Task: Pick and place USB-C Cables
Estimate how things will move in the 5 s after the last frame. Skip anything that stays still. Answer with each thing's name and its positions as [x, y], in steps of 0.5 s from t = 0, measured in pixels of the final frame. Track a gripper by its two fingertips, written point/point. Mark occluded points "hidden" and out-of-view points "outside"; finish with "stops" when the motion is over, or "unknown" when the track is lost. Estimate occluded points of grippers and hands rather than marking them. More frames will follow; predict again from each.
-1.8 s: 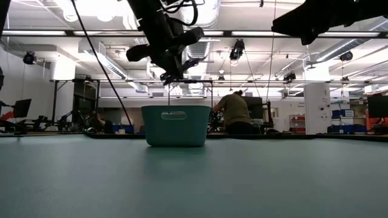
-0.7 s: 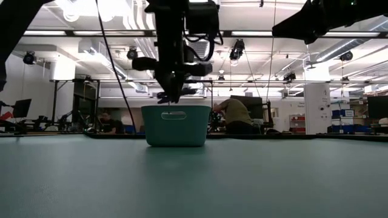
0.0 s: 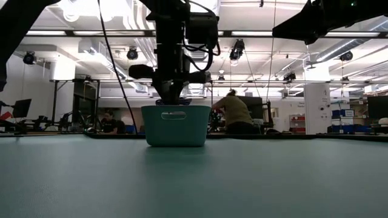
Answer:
coiled dark USB-C cable: [173, 103] [175, 106] [173, 113] hidden hidden hidden hidden hidden hidden hidden hidden
left gripper: [169, 110]/[173, 110] [169, 113]/[174, 113] [166, 119]/[172, 119] [160, 122]/[175, 122] [160, 123]/[175, 123] [160, 124]/[175, 124] [160, 125]/[175, 124] [164, 108]/[177, 106] [169, 90]/[178, 89] [162, 70]/[168, 68] [137, 46]/[140, 43]
right gripper: [272, 35]/[273, 29] [272, 35]/[273, 29] [272, 35]/[273, 29] [272, 36]/[273, 30] [272, 37]/[273, 30] [273, 38]/[274, 31] [273, 39]/[274, 32] [274, 36]/[276, 29] [275, 33]/[277, 27] [279, 30]/[281, 24] [286, 28]/[289, 22]

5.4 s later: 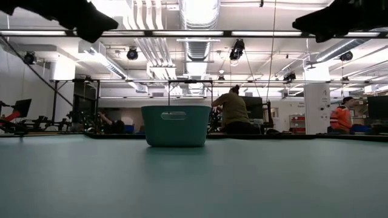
left gripper: [117, 26]/[118, 24] [98, 30]/[99, 27] [89, 35]/[91, 31] [88, 45]/[89, 41] stops
right gripper: [292, 26]/[295, 20] [311, 13]/[315, 7] [310, 19]/[314, 13] [308, 28]/[312, 22] [304, 41]/[307, 36] [302, 45]/[304, 41] stops

